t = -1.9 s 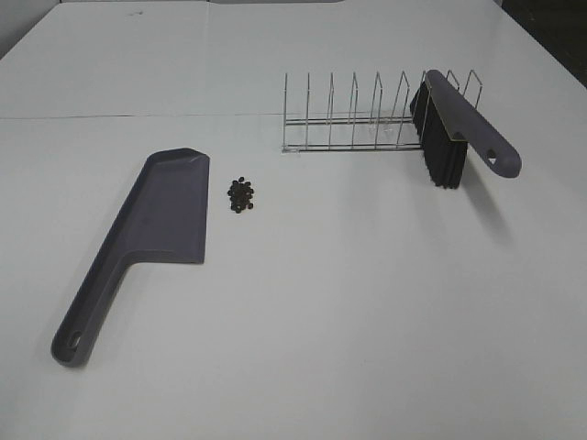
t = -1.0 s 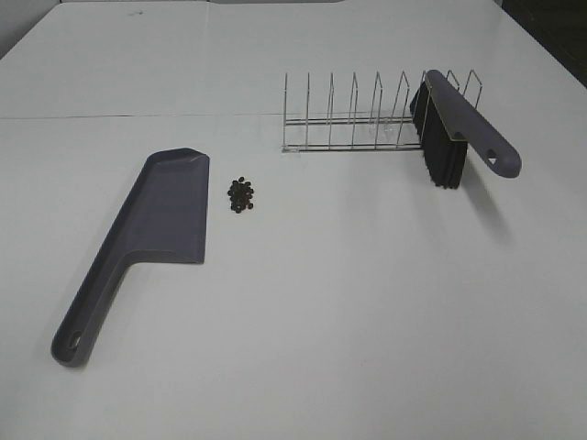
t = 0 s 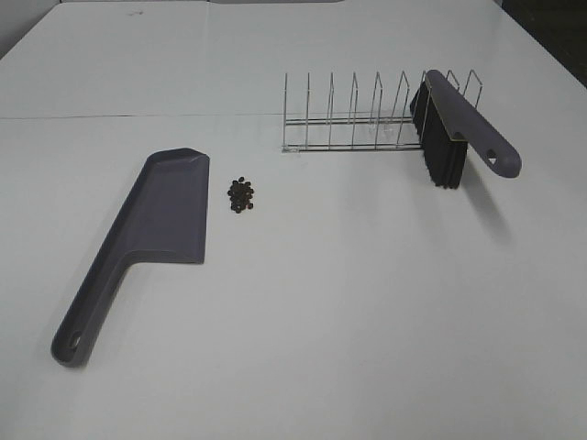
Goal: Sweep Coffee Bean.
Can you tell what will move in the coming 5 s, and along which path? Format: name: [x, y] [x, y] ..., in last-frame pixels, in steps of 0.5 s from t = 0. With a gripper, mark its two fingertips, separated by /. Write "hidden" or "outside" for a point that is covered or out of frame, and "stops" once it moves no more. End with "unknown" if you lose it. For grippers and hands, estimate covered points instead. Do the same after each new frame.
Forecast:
left gripper: outside outside outside outside outside outside outside [8, 185]/[36, 188] [31, 229]/[70, 232] [54, 273]/[104, 275] [73, 297]/[122, 299]

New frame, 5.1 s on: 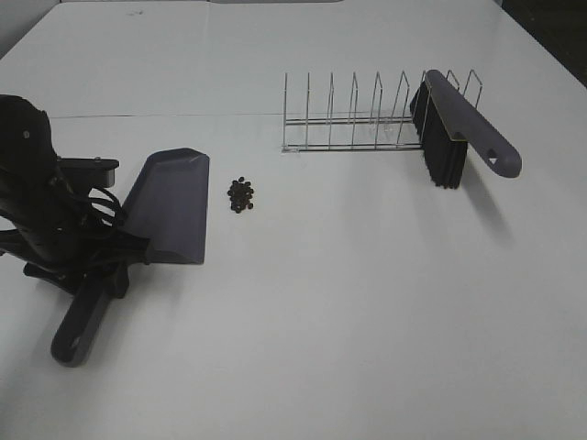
grey-purple dustpan: [143, 239] [144, 238] [140, 227] stops
left gripper: [76, 295]/[120, 297] [85, 289]/[114, 294] [82, 279]/[111, 283] stops
right gripper: outside outside outside outside outside outside [455, 32]/[514, 38] [443, 50]/[500, 54] [424, 77]/[478, 78] [429, 104]/[474, 108] [432, 112]/[469, 113]

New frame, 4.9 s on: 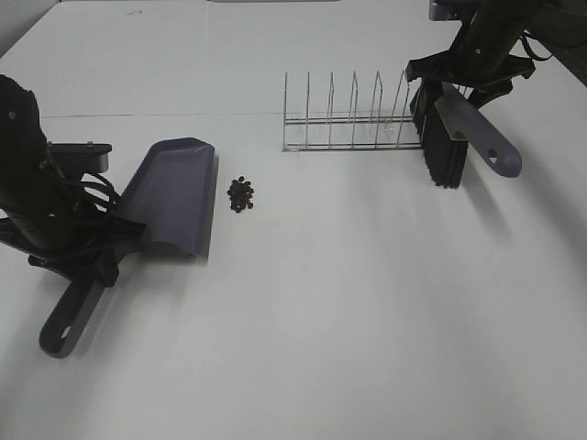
grey-purple dustpan: [139, 229] [139, 229] [139, 230] [140, 229] [142, 225] [153, 232] [163, 239] [172, 241] stops
grey-purple brush with black bristles: [456, 130] [453, 130] [468, 98] [482, 68] [495, 46] [440, 102] [385, 158] [335, 207] [261, 214] [252, 163] [381, 76]
pile of coffee beans: [240, 195] [240, 195] [240, 195] [240, 195] [240, 195] [241, 195] [242, 195] [248, 197] [201, 206] [174, 210] [174, 210]
left gripper: [82, 280]/[111, 285] [82, 280]/[111, 285] [82, 281]/[111, 286] [82, 280]/[112, 285] [84, 277]/[114, 281] [94, 284]/[124, 288] [104, 290]/[133, 294] [112, 290]/[141, 295] stops
right gripper: [430, 109]/[469, 112] [439, 121]/[469, 118] [451, 90]/[482, 85] [463, 59]/[496, 52] [472, 33]/[507, 24] [414, 94]/[448, 85] [357, 153]/[389, 145] [303, 204]/[332, 194] [233, 207]/[263, 197] [220, 162]/[251, 152] [350, 66]/[382, 58]

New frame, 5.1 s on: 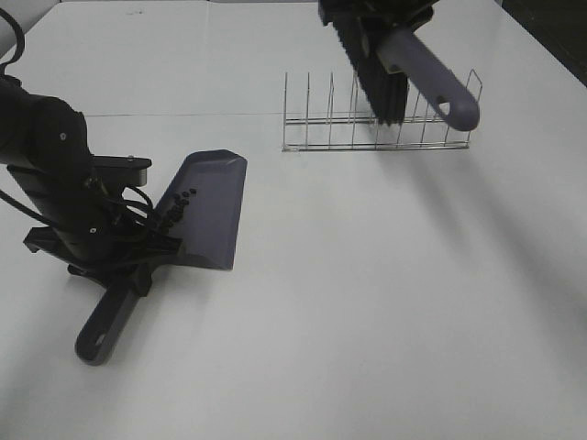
grey-purple brush with black bristles: [399, 64] [459, 79] [488, 122] [503, 139] [491, 147] [477, 131] [469, 123] [467, 125] [460, 134] [467, 140] [487, 143]
right gripper: [369, 53]/[401, 45] [433, 67]/[466, 58] [459, 113]/[493, 104] [475, 133]/[508, 124] [468, 140]/[499, 132] [457, 125]/[487, 119] [450, 117]/[481, 112] [448, 117]/[479, 112] [444, 126]/[475, 122] [451, 134]/[482, 130] [465, 140]/[498, 133]

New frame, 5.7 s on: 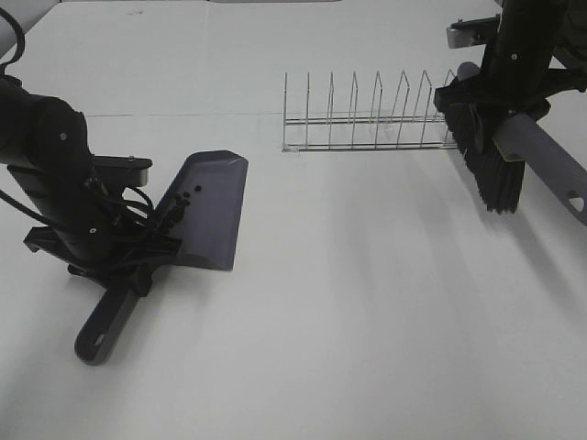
grey-purple brush with black bristles: [513, 148] [513, 166] [499, 161] [486, 141] [475, 131] [466, 132] [456, 142] [484, 124] [510, 128] [509, 172] [493, 161]
right gripper: [484, 148]/[518, 138] [483, 170]/[517, 160] [472, 164]/[505, 155] [462, 142]/[494, 134] [453, 130]/[484, 124] [445, 127]/[479, 121] [435, 127]/[474, 120] [458, 112]/[490, 105] [480, 117]/[515, 108] [480, 165]/[515, 155] [466, 152]/[499, 144]

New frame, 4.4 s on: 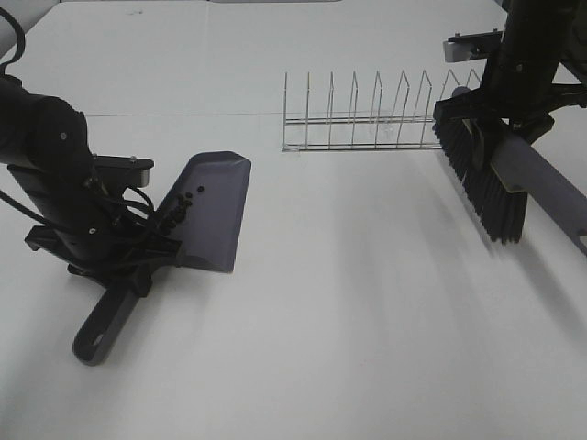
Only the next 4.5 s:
grey-purple dustpan: [173, 242] [173, 242] [173, 242] [173, 242] [173, 242] [173, 242] [173, 242] [173, 242] [175, 241] [185, 236]
grey-purple brush with black bristles: [513, 174] [496, 163] [482, 150] [467, 132] [456, 131] [474, 130] [470, 130] [465, 129] [447, 135] [449, 133]
left gripper: [114, 291]/[143, 295] [114, 291]/[143, 295] [114, 291]/[143, 295] [114, 291]/[143, 295] [114, 291]/[143, 295] [114, 291]/[143, 295] [114, 291]/[143, 295] [114, 291]/[143, 295] [115, 290]/[145, 295] [127, 286]/[157, 290]
right gripper: [482, 168]/[518, 157] [468, 154]/[501, 146] [457, 143]/[489, 136] [442, 121]/[473, 115] [433, 115]/[463, 111] [453, 120]/[484, 115] [451, 120]/[482, 114] [447, 117]/[479, 113] [436, 103]/[489, 104] [447, 46]/[507, 48]

